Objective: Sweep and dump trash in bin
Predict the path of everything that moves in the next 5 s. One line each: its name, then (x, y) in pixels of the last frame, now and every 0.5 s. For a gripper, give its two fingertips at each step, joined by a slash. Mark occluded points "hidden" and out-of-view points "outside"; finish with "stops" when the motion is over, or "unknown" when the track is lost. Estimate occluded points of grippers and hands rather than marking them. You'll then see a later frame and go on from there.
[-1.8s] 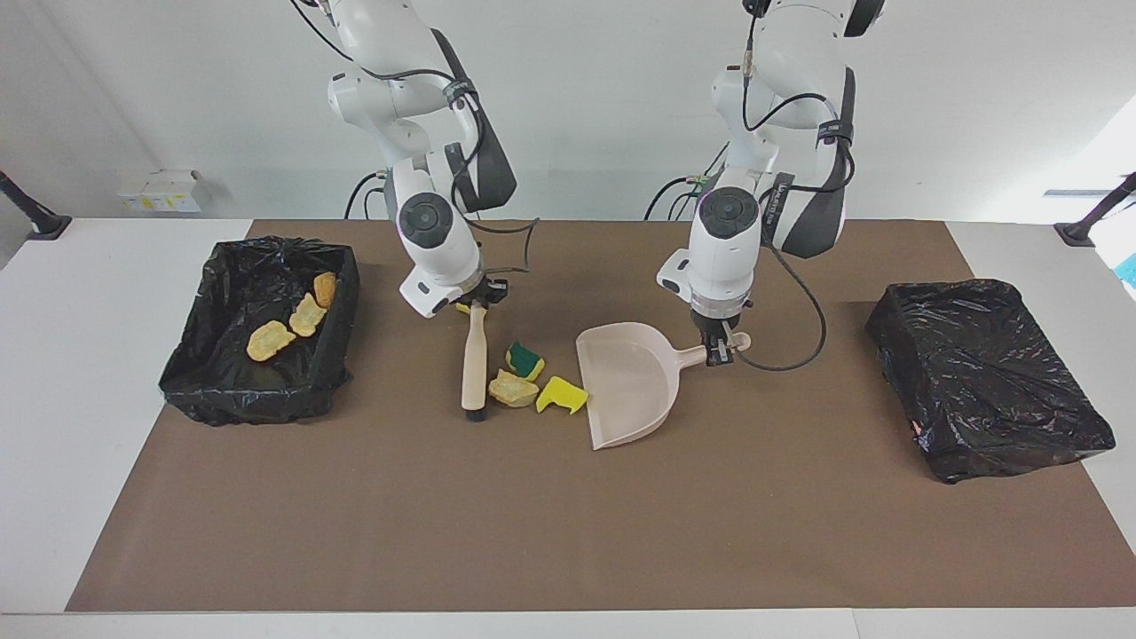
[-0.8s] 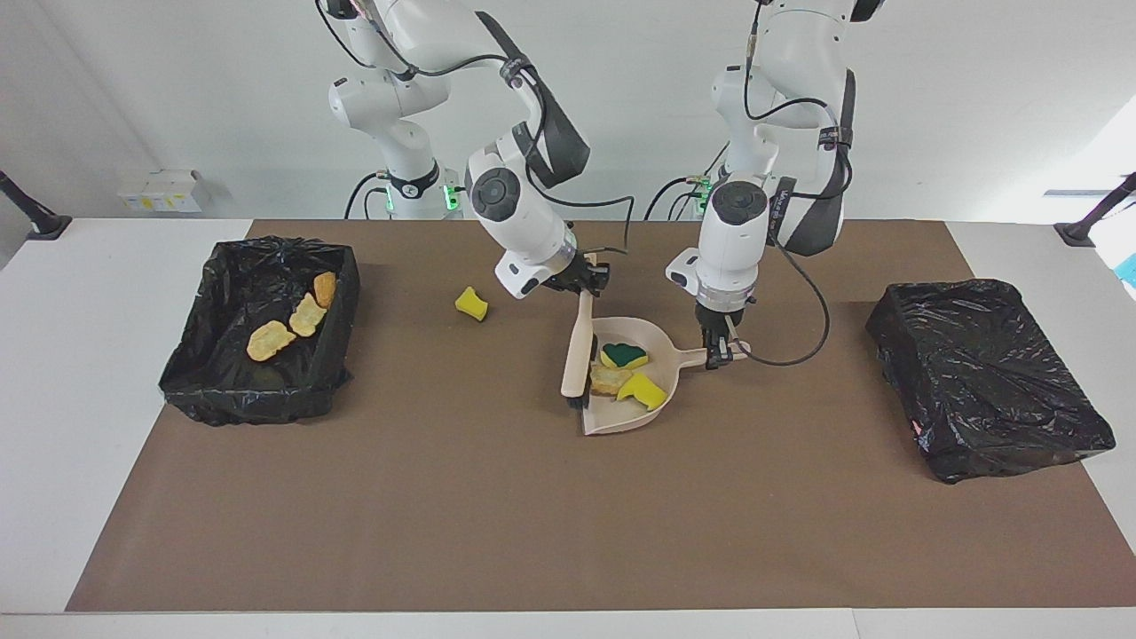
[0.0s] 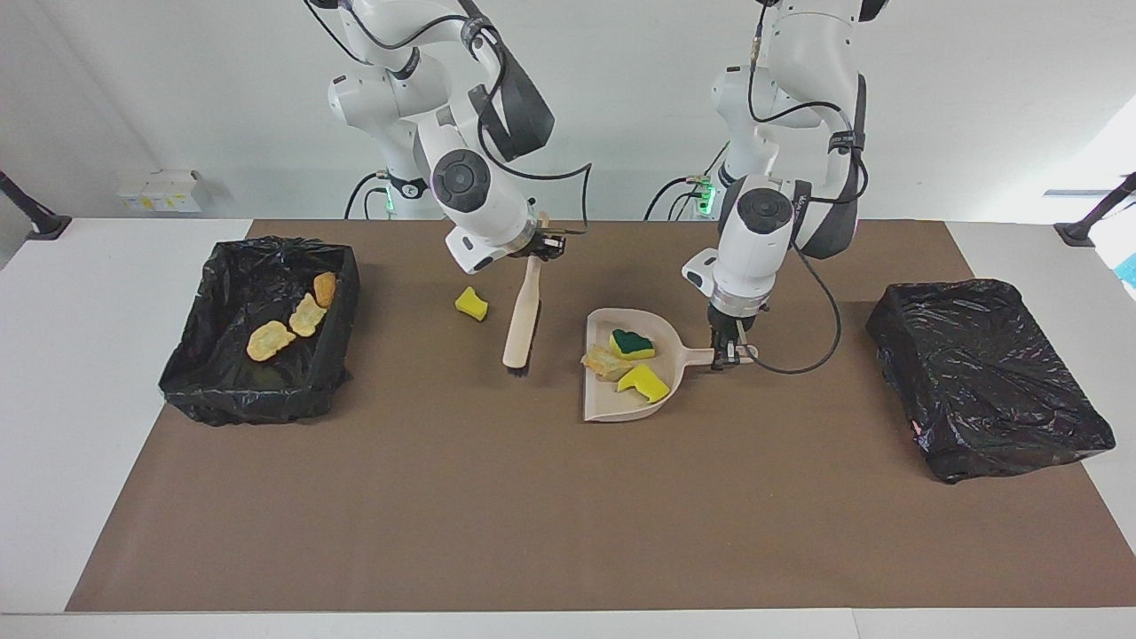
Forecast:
beige hand brush: (524, 314) (446, 278) (432, 257) (455, 263) (497, 297) (537, 331) (573, 342) (596, 341) (583, 337) (589, 307) (600, 275)
pale pink dustpan: (639, 362) (642, 357) (643, 357) (643, 355) (643, 351) (641, 350) (640, 354) (649, 362) (669, 368) (705, 374) (745, 380)
green-topped yellow sponge: (632, 343) (637, 337) (637, 337) (637, 336) (637, 333) (636, 331) (637, 331) (646, 332) (664, 338) (697, 342) (733, 346)
bread piece: (605, 362) (610, 357) (611, 357) (611, 356) (611, 353) (610, 353) (617, 353) (632, 353) (649, 358) (684, 364) (723, 369)
notched yellow sponge piece: (643, 382) (646, 376) (646, 376) (646, 374) (646, 370) (645, 368) (650, 369) (662, 375) (681, 382) (722, 387) (768, 391)
small yellow sponge piece: (472, 304) (472, 304) (472, 304) (473, 305) (504, 335) (554, 370) (601, 379) (629, 379) (646, 383) (687, 390) (732, 398)
robot's left gripper: (716, 356)/(718, 369) (719, 351)/(721, 365) (719, 350)/(721, 364) (720, 349)/(722, 363) (724, 345)/(725, 359) (715, 337)/(717, 350) (716, 342)/(718, 355) (729, 353)/(732, 366) (748, 358)/(751, 372) (777, 356)/(782, 371) (830, 354)/(838, 369)
robot's right gripper: (528, 254)/(541, 256) (466, 225)/(478, 230) (463, 212)/(472, 218) (494, 222)/(504, 227) (521, 255)/(531, 260) (551, 289)/(562, 290) (587, 294)/(599, 294) (599, 287)/(611, 286) (587, 290)/(599, 290) (579, 267)/(591, 268) (596, 230)/(607, 230)

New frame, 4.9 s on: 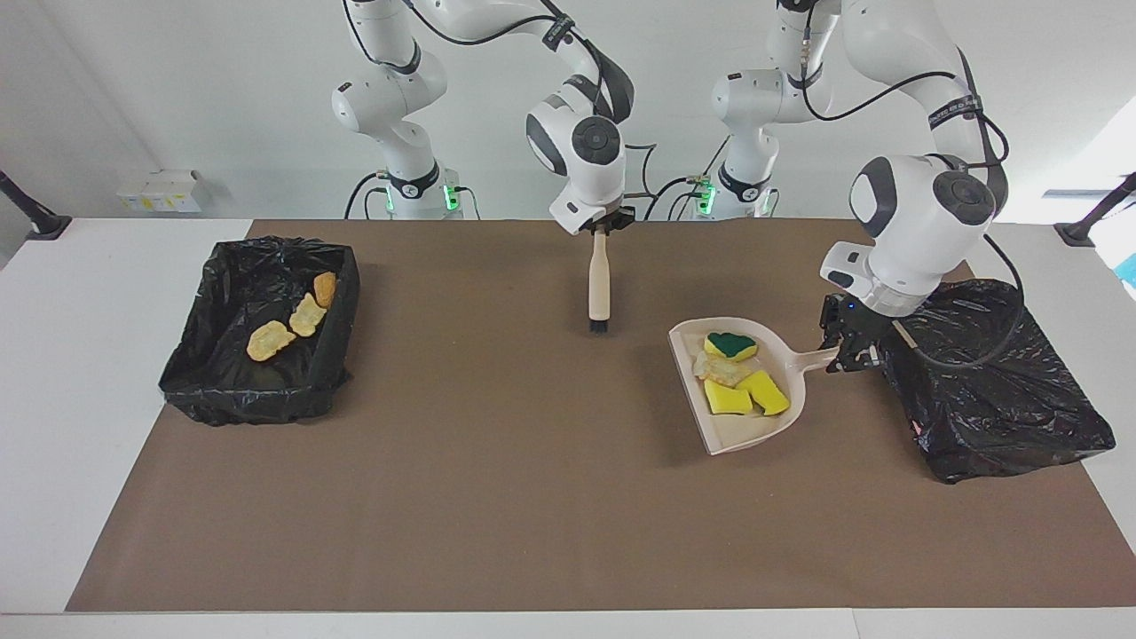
pale pink dustpan: (740, 380) (773, 383) (878, 370) (950, 352) (1000, 335) (1040, 332) (1078, 347) (1105, 331) (1115, 304) (1087, 316) (1044, 313)
green-topped yellow sponge: (730, 346) (759, 346) (855, 334) (925, 318) (978, 302) (1018, 302) (1045, 323) (1046, 328) (983, 364) stops
bread piece: (719, 369) (750, 371) (853, 359) (924, 341) (972, 325) (1000, 330) (995, 362) (971, 398) stops
notched yellow sponge piece: (763, 390) (798, 392) (904, 377) (975, 360) (1026, 345) (1061, 345) (1076, 367) (1074, 365) (1091, 341) (1012, 385) (1007, 381)
small yellow sponge piece: (728, 398) (762, 401) (869, 389) (938, 371) (985, 356) (1015, 359) (1019, 391) (1025, 405) stops
robot's left gripper: (825, 355)/(833, 370) (876, 347)/(887, 362) (955, 333)/(967, 347) (1039, 319)/(1052, 334) (1091, 300)/(1104, 315) outside outside outside outside outside outside
robot's right gripper: (594, 233)/(606, 233) (592, 232)/(604, 232) (586, 238)/(630, 238) (506, 272)/(557, 277) (369, 269)/(428, 270) (307, 236)/(370, 238) stops

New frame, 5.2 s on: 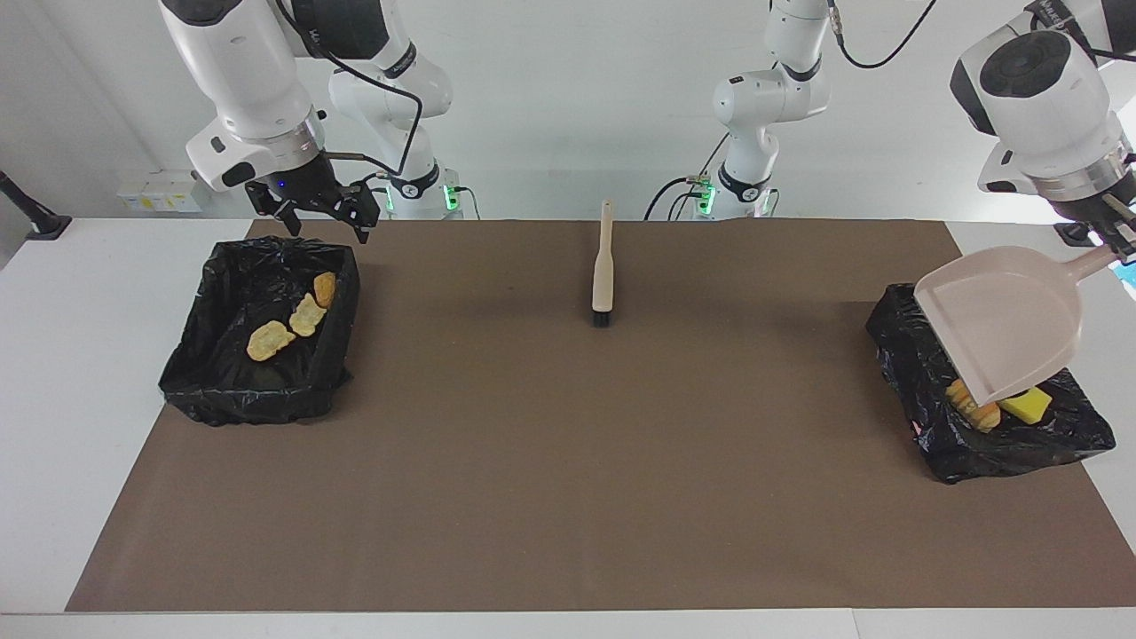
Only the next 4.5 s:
pale pink dustpan: (1006, 318) (931, 337) (808, 379) (687, 411) (634, 426) (614, 431) stops
robot's left gripper: (1119, 241)/(1134, 256) (1003, 264)/(1022, 276) (856, 296)/(875, 304) (707, 330)/(724, 335) (623, 356)/(639, 359) (647, 345)/(697, 349) (765, 313)/(823, 320) (841, 249)/(900, 251) (849, 228)/(909, 230) (852, 223)/(913, 225)

